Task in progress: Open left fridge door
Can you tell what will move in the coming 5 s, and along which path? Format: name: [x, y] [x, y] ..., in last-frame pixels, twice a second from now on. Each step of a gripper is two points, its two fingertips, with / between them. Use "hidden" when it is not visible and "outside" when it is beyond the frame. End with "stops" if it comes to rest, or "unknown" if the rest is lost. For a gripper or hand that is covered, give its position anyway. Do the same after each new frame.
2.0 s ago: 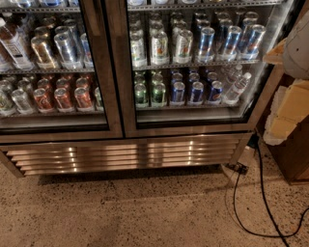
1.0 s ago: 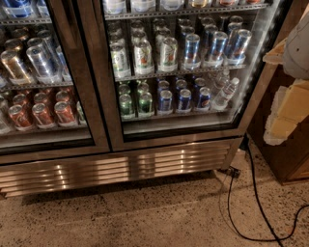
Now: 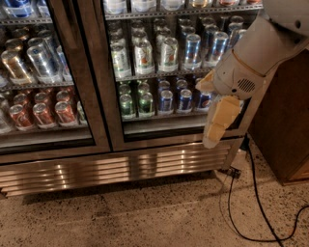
robot gripper: [196, 86]/[208, 145] [179, 90]/[195, 146] [167, 94]/[189, 146] [159, 98]/[188, 146] [150, 101]/[187, 146] [150, 101]/[186, 146] [152, 103]/[182, 150] [153, 104]/[180, 153] [148, 90]/[183, 146] [144, 70]/[186, 137] [141, 56]/[184, 130]

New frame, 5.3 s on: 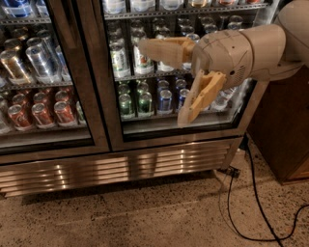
steel-framed glass fridge door: [47, 86] [47, 86] [47, 86] [47, 86] [47, 86] [51, 85] [56, 84] [59, 84] stops
robot gripper: [140, 46]/[182, 125] [137, 35]/[180, 120] [135, 28]/[179, 118] [132, 36]/[174, 120] [129, 44]/[169, 122] [130, 40]/[168, 116] [131, 36]/[168, 109] [132, 28]/[165, 96] [132, 12]/[158, 69] [130, 9]/[150, 60] [121, 39]/[137, 92]

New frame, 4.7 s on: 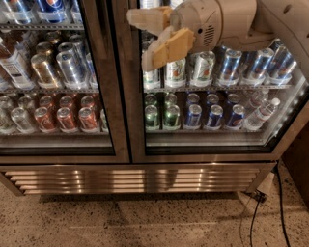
steel-framed glass fridge door: [59, 84] [59, 84] [59, 84] [57, 86] [51, 94] [68, 84] [73, 81] stops
robot gripper: [128, 16]/[146, 68] [120, 38]/[137, 91] [120, 35]/[131, 88] [120, 34]/[125, 86] [120, 34]/[124, 86] [120, 38]/[122, 91] [120, 40]/[121, 93] [127, 21]/[125, 68] [132, 14]/[127, 57] [136, 11]/[129, 53] [138, 31]/[130, 68]

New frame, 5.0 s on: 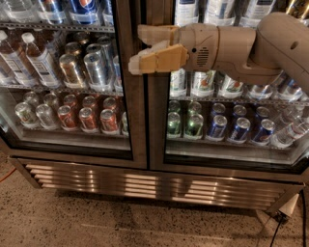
steel-framed glass fridge door: [73, 81] [73, 81] [73, 81] [73, 81] [73, 81] [86, 79] [90, 79] [90, 79] [90, 79] [77, 78] [77, 78]
robot gripper: [138, 31]/[130, 68] [138, 34]/[129, 69] [137, 33]/[121, 67] [135, 29]/[110, 65] [133, 27]/[104, 62] [141, 29]/[106, 60] [144, 30]/[106, 60] [143, 29]/[107, 47] [143, 29]/[116, 38] [140, 25]/[118, 37] [140, 25]/[119, 37]

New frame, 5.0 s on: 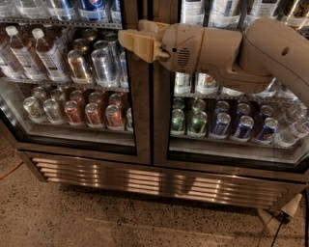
robot gripper: [140, 25]/[119, 37] [140, 25]/[119, 37] [139, 25]/[109, 45] [140, 25]/[110, 54] [139, 21]/[91, 48] [139, 20]/[88, 45] [139, 20]/[88, 45] [138, 20]/[90, 47] [136, 21]/[95, 46] [133, 21]/[92, 46] [131, 22]/[97, 38]

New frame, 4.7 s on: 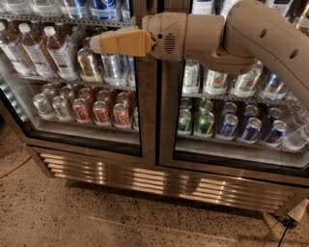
steel-framed glass fridge door: [83, 76] [83, 76] [83, 76] [82, 76] [82, 74] [75, 72] [56, 83] [40, 94] [39, 95] [38, 97] [35, 102]
robot gripper: [132, 21]/[91, 44] [130, 22]/[100, 35] [128, 23]/[105, 31] [122, 24]/[106, 30] [110, 25]/[104, 31] [106, 27]/[103, 31] [104, 27]/[101, 32] [103, 27]/[101, 32] [104, 27]/[98, 34] [109, 24]/[94, 39] [125, 21]/[91, 49]

